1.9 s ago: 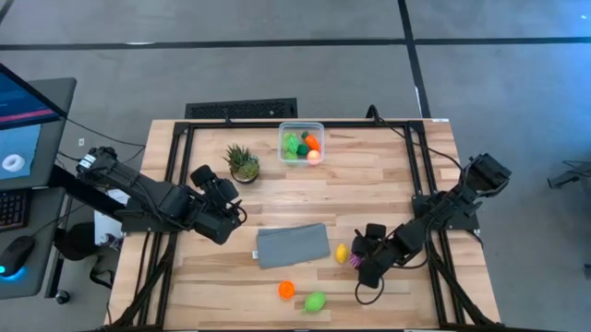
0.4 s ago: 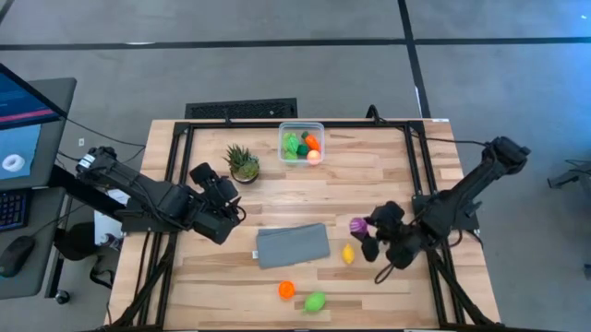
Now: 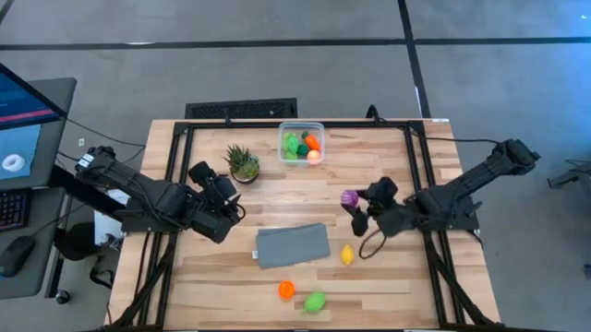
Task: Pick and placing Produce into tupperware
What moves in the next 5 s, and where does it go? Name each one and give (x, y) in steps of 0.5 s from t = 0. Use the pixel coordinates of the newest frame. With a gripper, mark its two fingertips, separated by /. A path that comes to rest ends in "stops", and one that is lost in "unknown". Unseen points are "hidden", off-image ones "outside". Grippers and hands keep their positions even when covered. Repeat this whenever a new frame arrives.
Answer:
purple toy onion: (350, 198) (340, 166) (332, 145) (316, 136) (308, 131) (306, 130) (305, 131) (305, 133) stops
robot's left gripper: (228, 176)/(240, 194) (228, 175)/(240, 192) (229, 173)/(242, 191) (229, 171)/(243, 187) (228, 167)/(244, 182) (226, 165)/(243, 179) stops
robot's right gripper: (342, 203)/(351, 191) (331, 170)/(342, 159) (324, 148)/(335, 138) (308, 142)/(317, 134) (302, 132)/(312, 125) (299, 134)/(309, 127) (298, 134)/(309, 127) (300, 138)/(311, 132) (296, 139)/(307, 131) stops

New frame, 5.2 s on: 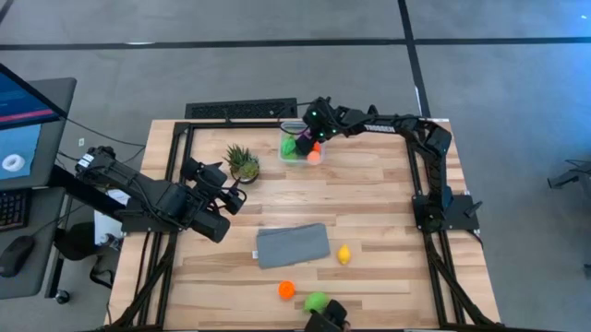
robot's right gripper: (298, 144)/(309, 135) (298, 140)/(310, 128) (313, 140)/(325, 124) (331, 161)/(343, 144) (345, 198)/(354, 180) (354, 232)/(358, 210) (356, 255)/(356, 232) (354, 264)/(349, 240) (354, 262)/(342, 241) (350, 264)/(336, 245) (351, 264)/(337, 245)

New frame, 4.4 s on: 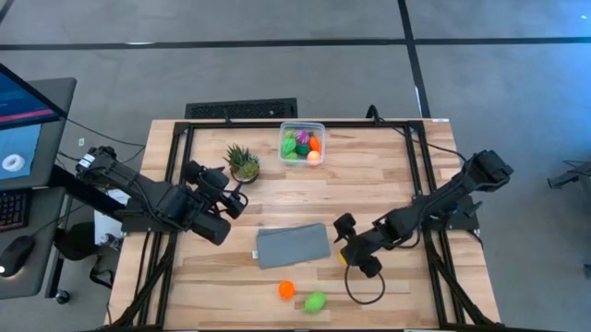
robot's right gripper: (347, 263)/(335, 243) (351, 264)/(337, 245) (350, 262)/(336, 243) (351, 262)/(335, 244) (350, 263)/(334, 245) (350, 265)/(335, 247) (349, 263)/(338, 248) (351, 262)/(343, 246) (350, 262)/(344, 246) (352, 267)/(345, 252) (346, 264)/(339, 249)

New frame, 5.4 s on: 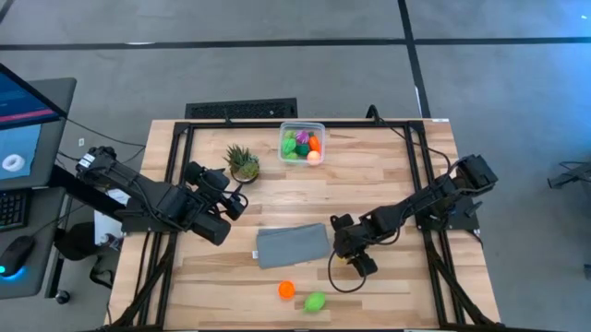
yellow toy lemon: (344, 254) (344, 253) (344, 253) (344, 253) (344, 251) (343, 228) (346, 196) (346, 165) (347, 150) (348, 148) (342, 146)
robot's right gripper: (347, 264)/(340, 249) (347, 263)/(340, 249) (346, 262)/(340, 249) (346, 261)/(342, 248) (343, 261)/(340, 247) (339, 241)/(338, 228) (341, 203)/(343, 191) (340, 170)/(343, 157) (340, 155)/(345, 143) (340, 155)/(345, 145) (338, 148)/(343, 139)

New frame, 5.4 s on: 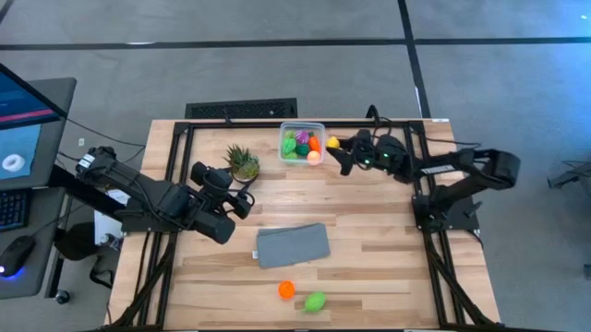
yellow toy lemon: (333, 144) (328, 140) (322, 137) (317, 134) (315, 138) (312, 142) stops
robot's left gripper: (234, 168)/(251, 181) (234, 168)/(251, 181) (234, 168)/(251, 181) (236, 175)/(253, 186) (239, 179)/(256, 189) (240, 179)/(256, 189) (240, 182)/(256, 194) (242, 200)/(254, 215) (252, 229)/(256, 250) (268, 267)/(262, 288) (277, 270)/(269, 291)
robot's right gripper: (326, 147)/(331, 140) (306, 141)/(312, 135) (309, 133)/(316, 128) (310, 136)/(318, 130) (310, 139)/(317, 133) (307, 143)/(314, 135) (315, 144)/(318, 133) (333, 180)/(332, 168) (343, 203)/(342, 190) (346, 221)/(345, 208) (353, 238)/(353, 224)

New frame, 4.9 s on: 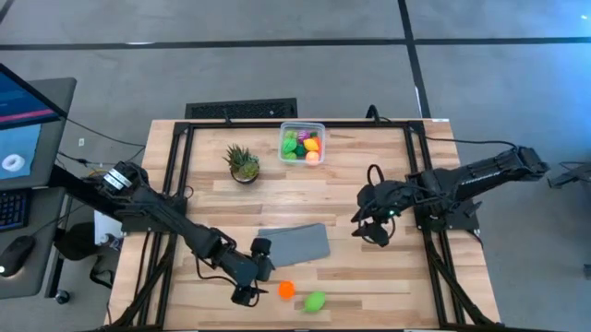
robot's left gripper: (275, 271)/(268, 291) (281, 270)/(272, 291) (290, 274)/(284, 295) (291, 276)/(285, 297) (292, 275)/(285, 296) (294, 279)/(286, 299) (294, 281)/(285, 300) (296, 283)/(287, 302) (297, 277)/(289, 296) stops
robot's right gripper: (353, 235)/(352, 222) (357, 246)/(357, 231) (376, 253)/(377, 236) (388, 252)/(388, 236) (388, 250)/(389, 234) stops

